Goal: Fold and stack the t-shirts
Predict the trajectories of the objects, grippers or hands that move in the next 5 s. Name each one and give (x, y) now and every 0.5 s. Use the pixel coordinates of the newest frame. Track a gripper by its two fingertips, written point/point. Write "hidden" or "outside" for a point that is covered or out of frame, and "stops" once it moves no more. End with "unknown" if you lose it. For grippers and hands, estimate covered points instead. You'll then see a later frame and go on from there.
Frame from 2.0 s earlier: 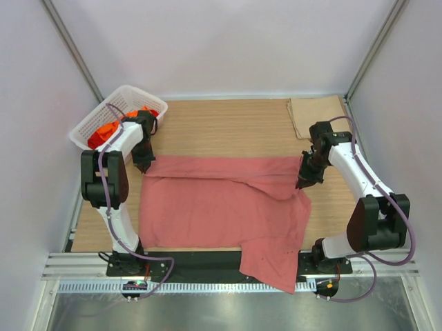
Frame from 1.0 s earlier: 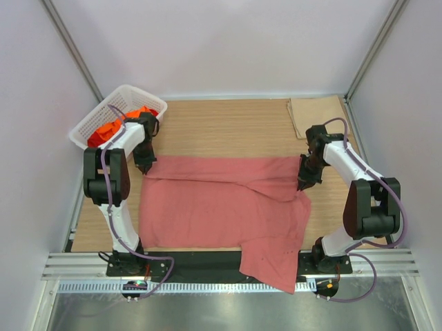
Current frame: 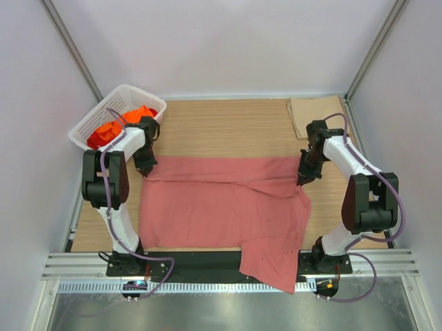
robot's left gripper: (144, 176)/(145, 176) (141, 178)/(150, 176) (157, 178)/(165, 177) (163, 177)/(172, 176) (161, 179)/(170, 178) (161, 179)/(170, 178) (161, 179)/(170, 178) (163, 179)/(172, 177) (168, 179)/(175, 177) (210, 183)/(219, 183) (250, 199)/(257, 198)
robot's right gripper: (299, 184)/(299, 184) (295, 170)/(295, 170) (289, 155)/(300, 159) (268, 182)/(276, 183) (264, 184)/(270, 184) (266, 185)/(266, 185) (263, 206)/(263, 206) (264, 185)/(276, 188) (287, 171)/(300, 176) (290, 183)/(306, 190) (281, 179)/(296, 186)

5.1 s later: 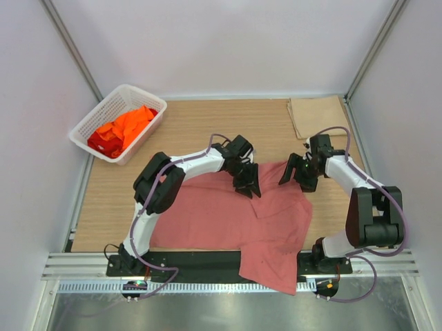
pink t-shirt: (229, 212) (229, 212) (229, 212) (229, 212) (229, 212) (229, 211) (231, 208) (230, 194) (229, 188) (229, 185) (229, 185)
robot's left gripper: (254, 198)/(261, 196) (256, 197)/(263, 195) (251, 202)/(258, 202) (227, 178)/(234, 179) (180, 163)/(186, 161) (168, 172)/(174, 170) (167, 172)/(172, 170) (163, 167)/(168, 166) (159, 169)/(167, 166) (156, 159)/(168, 155) (163, 216)/(173, 212)
robot's right gripper: (280, 183)/(296, 191) (286, 188)/(290, 190) (300, 202)/(312, 210) (297, 162)/(309, 169) (293, 159)/(299, 162) (302, 164)/(302, 164) (304, 159)/(304, 159) (285, 132)/(285, 132) (280, 112)/(282, 113) (288, 118)/(302, 122) (281, 188)/(296, 194)

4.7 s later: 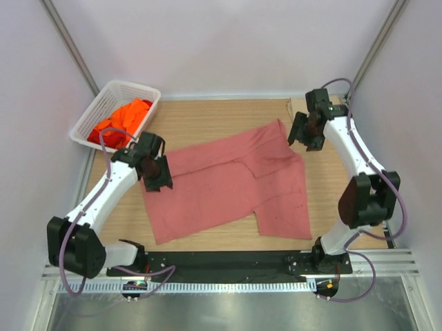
pink t-shirt: (229, 185) (229, 185) (229, 185) (229, 185) (229, 185) (229, 185) (229, 185) (229, 183) (227, 171) (225, 168) (223, 167)
robot's left gripper: (161, 190)/(171, 186) (158, 238)/(166, 232) (156, 240)/(163, 232) (155, 233)/(162, 226) (155, 233)/(162, 227) (153, 239)/(162, 231) (155, 243)/(161, 237) (159, 238)/(159, 238) (157, 219)/(157, 219) (149, 201)/(149, 201) (145, 189)/(145, 189)
robot's right gripper: (290, 145)/(306, 150) (281, 195)/(297, 202) (301, 210)/(310, 219) (302, 210)/(311, 219) (303, 214)/(306, 216) (303, 214)/(303, 214) (303, 214)/(303, 214) (303, 213)/(304, 214) (305, 161)/(305, 161) (294, 152)/(294, 152) (285, 144)/(286, 144)

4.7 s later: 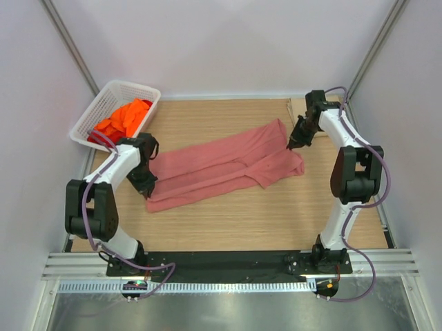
robot's left gripper: (147, 197)/(147, 197) (145, 191)/(145, 191) (144, 186)/(144, 186) (143, 185)/(143, 185) (136, 178)/(143, 175) (143, 182)/(152, 177) (165, 187)/(173, 182) stops
robot's right gripper: (289, 148)/(289, 148) (284, 142)/(284, 142) (280, 139)/(281, 139) (279, 139)/(279, 139) (277, 130)/(282, 133) (282, 139)/(291, 145) (273, 153)/(282, 159) (272, 154)/(284, 161) (268, 154)/(280, 161) (235, 121)/(244, 129) (250, 137)/(263, 143)

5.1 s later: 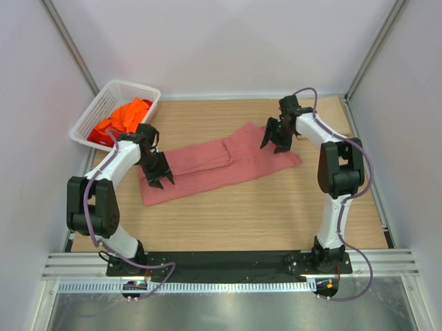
pink t-shirt: (222, 163) (222, 163) (222, 163) (222, 163) (222, 163) (222, 163) (222, 163) (222, 163) (221, 164) (221, 166) (222, 173)
robot's left gripper: (164, 188)/(173, 183) (151, 200)/(159, 194) (142, 208)/(149, 201) (142, 204)/(147, 199) (140, 197)/(146, 190) (143, 201)/(148, 196) (145, 200)/(147, 198) (145, 199)/(146, 198) (146, 201)/(146, 200) (146, 201)/(146, 201) (149, 215)/(149, 215)
robot's right gripper: (262, 147)/(275, 152) (292, 150)/(303, 154) (293, 154)/(302, 157) (290, 155)/(299, 158) (289, 155)/(297, 158) (289, 154)/(297, 157) (288, 154)/(296, 157) (286, 155)/(297, 158) (286, 154)/(296, 156) (289, 159)/(289, 159) (300, 166)/(300, 166)

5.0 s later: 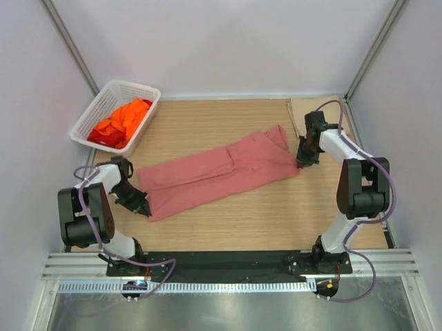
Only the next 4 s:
robot's left gripper: (149, 216)/(149, 216) (148, 226)/(153, 220) (142, 196)/(147, 190) (160, 195)/(162, 192) (162, 196)/(164, 193) (164, 196)/(166, 193) stops
robot's right gripper: (300, 167)/(300, 167) (302, 173)/(303, 173) (291, 156)/(301, 159) (249, 144)/(259, 147) (252, 130)/(262, 135) (255, 132)/(265, 135) (254, 134)/(260, 135) (259, 131)/(259, 131) (268, 127)/(268, 127)

